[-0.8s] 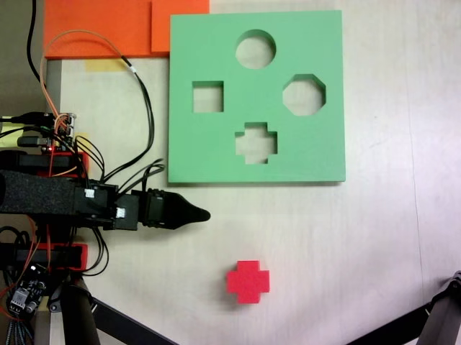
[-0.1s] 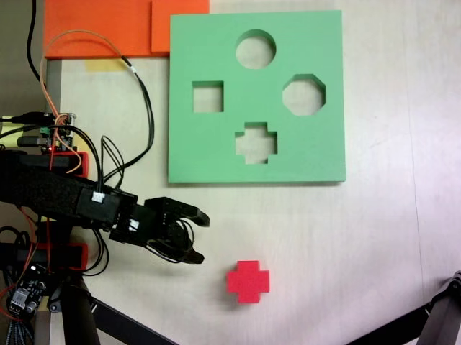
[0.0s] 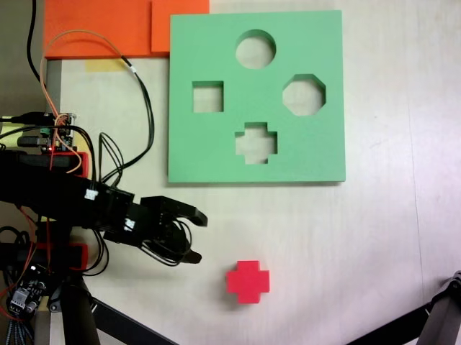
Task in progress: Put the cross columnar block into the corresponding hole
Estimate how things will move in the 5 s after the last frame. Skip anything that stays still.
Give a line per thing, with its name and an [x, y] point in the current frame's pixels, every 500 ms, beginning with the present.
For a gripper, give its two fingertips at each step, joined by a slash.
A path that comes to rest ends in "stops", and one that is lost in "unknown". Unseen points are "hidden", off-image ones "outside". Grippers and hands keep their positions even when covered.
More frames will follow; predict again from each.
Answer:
red cross-shaped block: [249, 281] [249, 281] [249, 281] [249, 281] [249, 280] [249, 275] [256, 195] [259, 140] [255, 135] stops
gripper: [203, 257]/[206, 233] [210, 312]/[213, 265] [247, 310]/[243, 265] [242, 311]/[243, 267] [248, 311]/[244, 268] [242, 303]/[238, 263] [233, 242]/[237, 203] [248, 154]/[247, 116] [248, 156]/[246, 118] [245, 162]/[242, 125] [244, 161]/[243, 124]

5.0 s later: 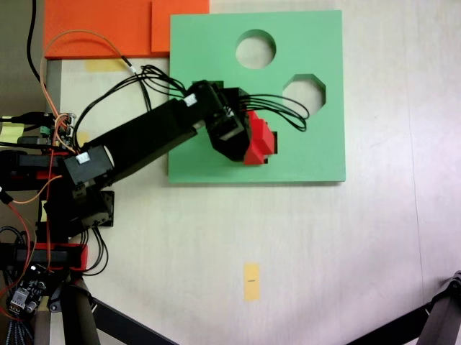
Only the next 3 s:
gripper: [244, 161]/[243, 124] [245, 158]/[244, 121] [251, 161]/[249, 126] [250, 174]/[246, 132] [228, 176]/[208, 137] [230, 211]/[212, 207] [208, 208]/[192, 208]

